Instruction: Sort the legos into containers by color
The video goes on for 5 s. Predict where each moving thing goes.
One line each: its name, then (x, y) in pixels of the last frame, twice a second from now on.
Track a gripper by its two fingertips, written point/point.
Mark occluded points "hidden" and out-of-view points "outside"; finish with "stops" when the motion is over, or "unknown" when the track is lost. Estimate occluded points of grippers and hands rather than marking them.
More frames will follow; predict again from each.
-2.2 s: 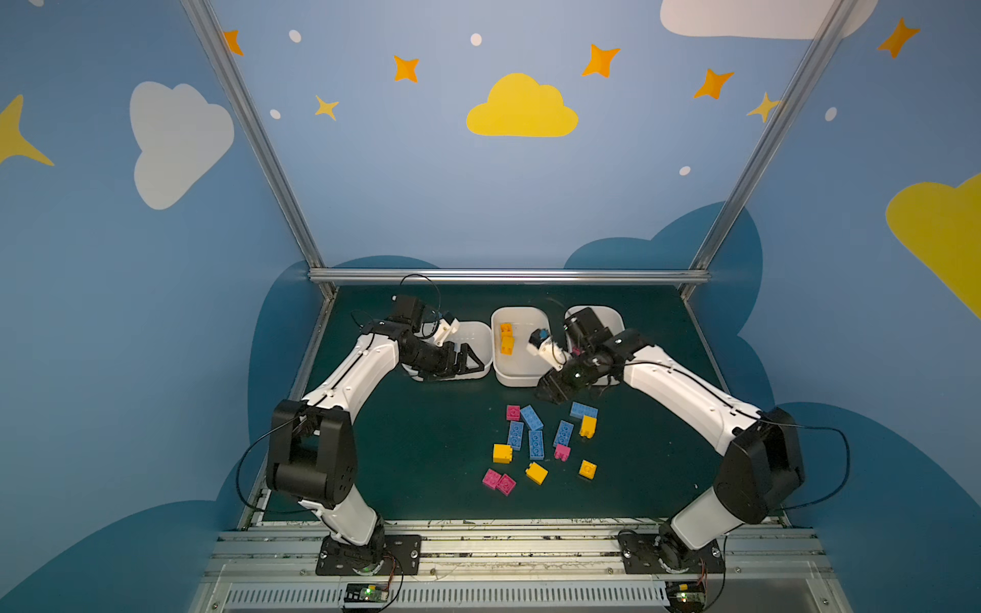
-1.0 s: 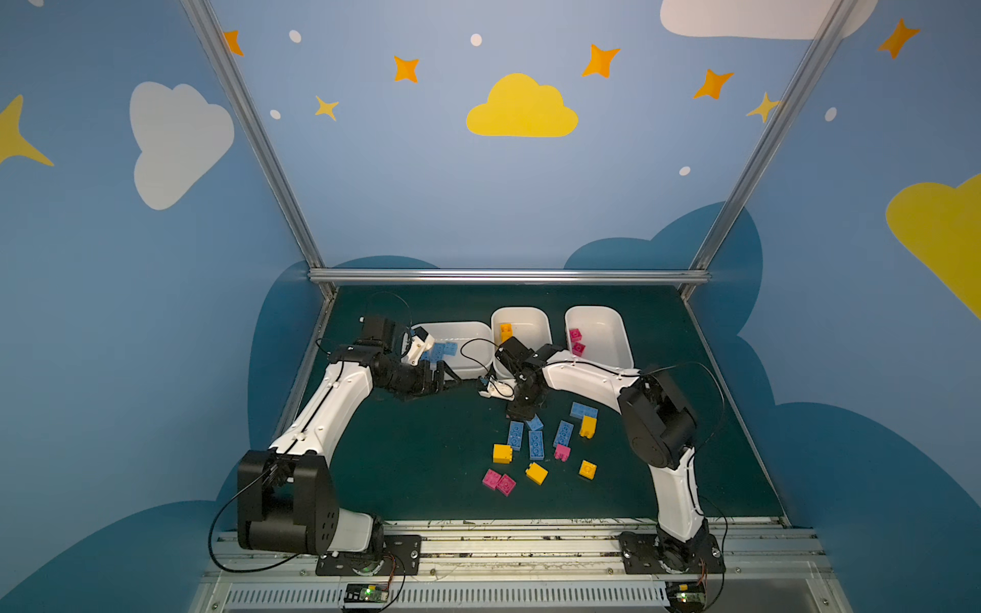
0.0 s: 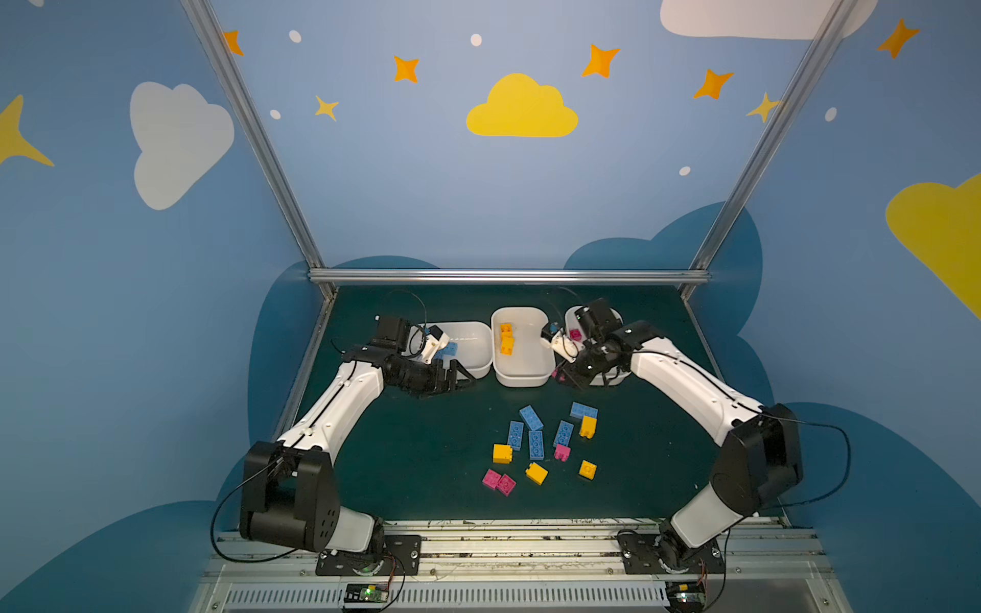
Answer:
pink lego brick: (561, 375) (593, 364) (587, 364) (583, 367) (583, 368) (583, 368) (583, 368) hidden hidden (583, 368) (583, 368)
yellow lego brick: (503, 454) (503, 454) (503, 454) (503, 454) (503, 454) (503, 454) (503, 454) (505, 432) hidden hidden hidden
right gripper: (555, 374)/(567, 382) (587, 364)/(599, 369) (581, 362)/(596, 366) (569, 366)/(587, 373) (545, 391)/(563, 400) (502, 444)/(518, 455) (498, 449)/(509, 461) (504, 429)/(515, 441) (516, 375)/(528, 386) (522, 333)/(534, 343) (514, 329)/(526, 339)

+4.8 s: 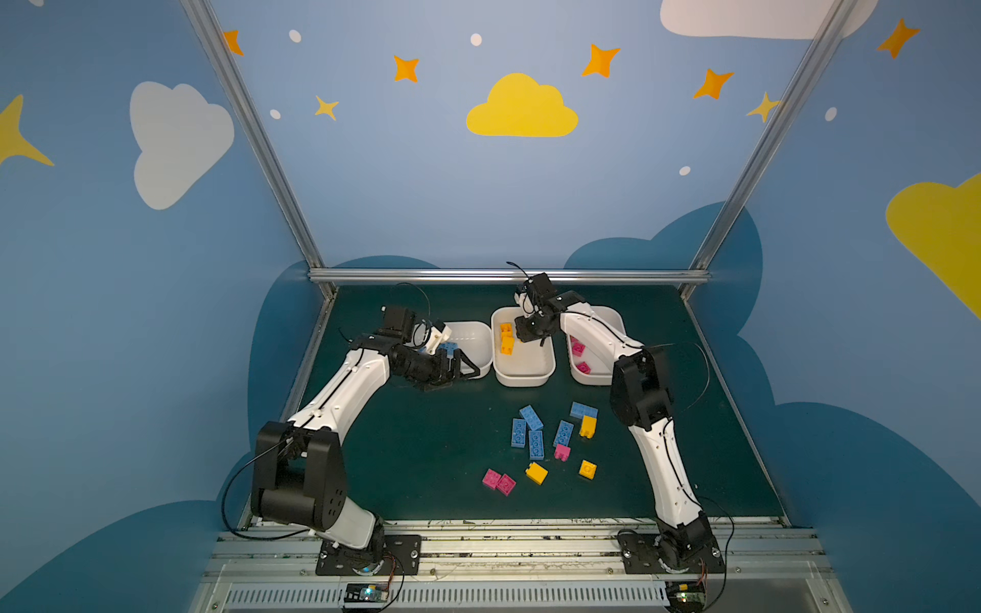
pink lego brick: (491, 480) (491, 480) (491, 480) (491, 480) (491, 480) (491, 480) hidden hidden hidden hidden (579, 360)
right gripper: (517, 333)/(529, 342) (510, 327)/(526, 337) (509, 342)/(532, 353) (508, 385)/(530, 399) (494, 435)/(514, 449) (483, 475)/(501, 488) (486, 472)/(500, 483) (527, 423)/(540, 432) (579, 363)/(591, 369) (585, 354)/(598, 360) (577, 354)/(594, 359)

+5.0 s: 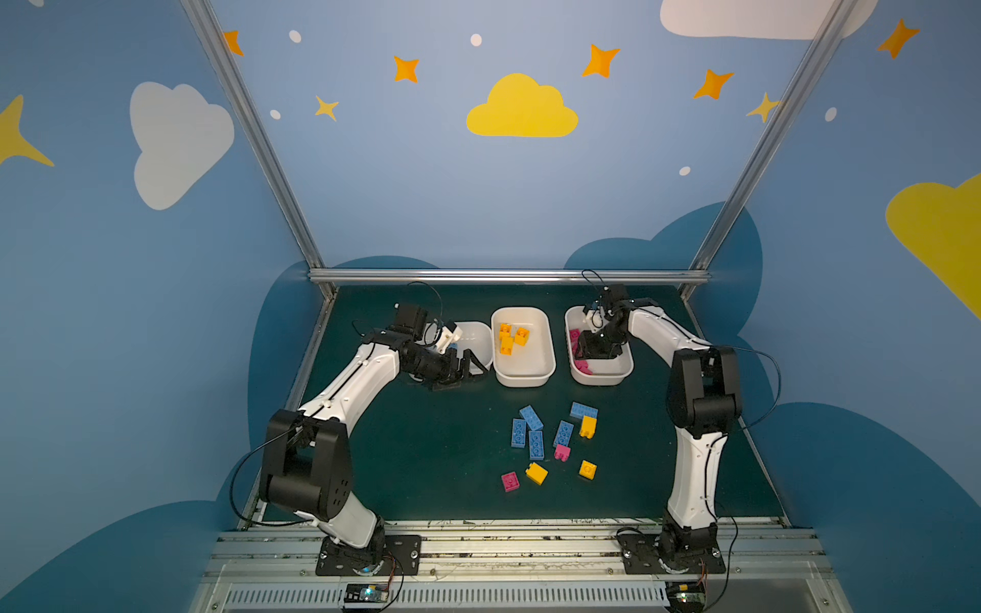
left gripper: (489, 371)/(484, 366) (488, 372)/(483, 368) (479, 378)/(475, 373) (474, 385)/(469, 380) (474, 391)/(469, 387) (474, 390)/(469, 386) (485, 378)/(480, 373) (495, 368)/(491, 363) (493, 364)/(488, 360) (485, 363)/(480, 359) (477, 372)/(472, 367)
right gripper: (576, 354)/(593, 359) (555, 388)/(574, 397) (513, 450)/(532, 461) (500, 478)/(517, 488) (502, 478)/(518, 486) (522, 441)/(537, 448) (567, 374)/(581, 380) (585, 337)/(598, 341) (568, 346)/(585, 349) (542, 371)/(564, 375) (519, 404)/(542, 410)

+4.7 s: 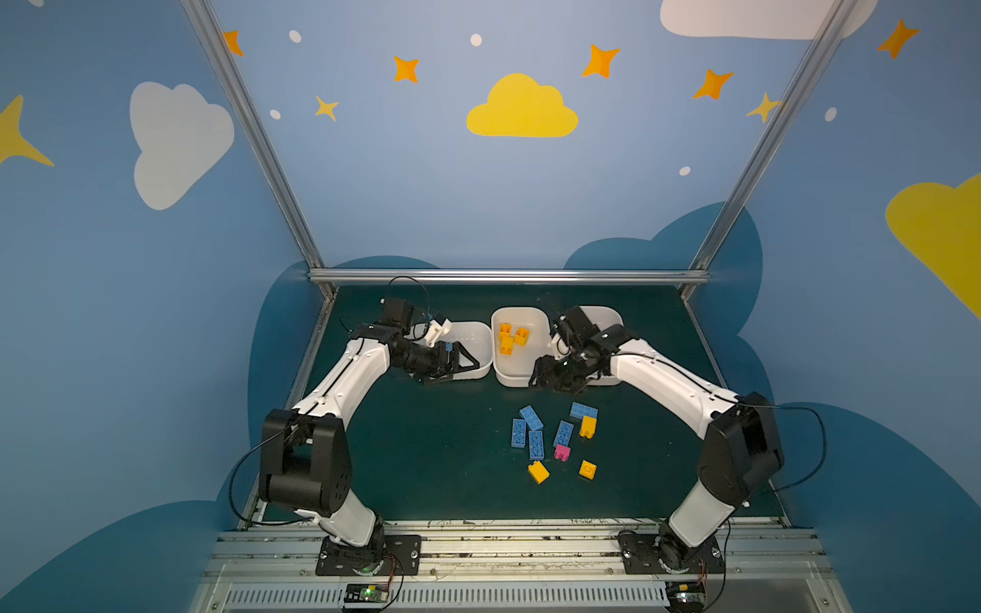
long blue lego brick: (518, 434) (518, 434) (519, 433) (520, 432) (504, 381) (470, 344) (463, 345) stops
left gripper: (480, 365)/(475, 360) (475, 376)/(471, 371) (471, 380)/(467, 375) (468, 380)/(463, 375) (463, 379)/(459, 375) (455, 373)/(450, 368) stops
right gripper: (530, 385)/(553, 389) (513, 413)/(536, 420) (508, 427)/(528, 432) (510, 431)/(527, 432) (496, 379)/(513, 382) (462, 343)/(478, 346) (455, 340)/(477, 345) (479, 343)/(499, 351) (504, 371)/(524, 377) (522, 413)/(542, 413) (520, 406)/(537, 404)

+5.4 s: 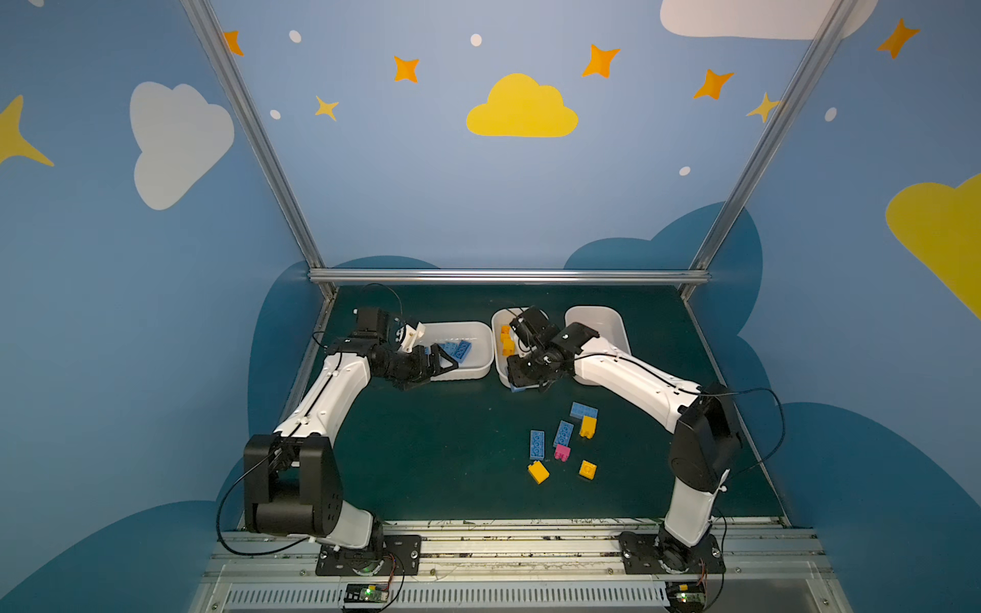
long blue lego brick: (517, 380) (480, 345) stops
long blue lego brick: (537, 444) (537, 444) (537, 444) (537, 444) (537, 444) (536, 444) (529, 431) (498, 372) (462, 348) (447, 354) (446, 354)
right gripper: (509, 380)/(526, 380) (472, 345)/(489, 345) (471, 345)/(488, 345) (475, 349)/(497, 352) (505, 378)/(527, 384) (525, 429)/(547, 433) (520, 430)/(538, 432) (489, 371)/(507, 375) (455, 346)/(470, 354) (442, 352)/(458, 361) (453, 350)/(473, 359)

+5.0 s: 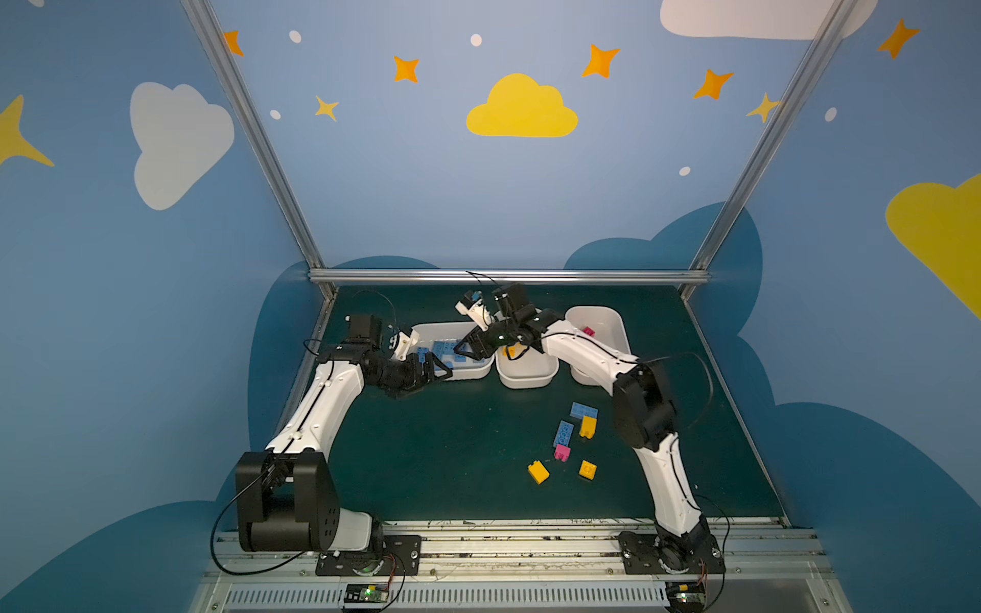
yellow lego brick: (538, 472) (538, 472) hidden hidden hidden hidden hidden hidden (523, 351) stops
left gripper: (452, 374)/(448, 369) (453, 373)/(449, 368) (454, 373)/(450, 368) (455, 374)/(451, 369) (457, 375)/(452, 371) (463, 368)/(459, 363) (473, 353)/(469, 348) (477, 345)/(472, 340) (476, 346)/(472, 342) (475, 353)/(471, 350) (475, 356)/(471, 351)
right gripper: (454, 349)/(474, 359) (503, 383)/(523, 391) (522, 431)/(540, 440) (531, 472)/(546, 482) (534, 465)/(548, 475) (537, 379)/(551, 387) (521, 345)/(535, 349) (517, 349)/(533, 352) (530, 364)/(549, 365) (550, 405)/(573, 411) (550, 420)/(573, 426)

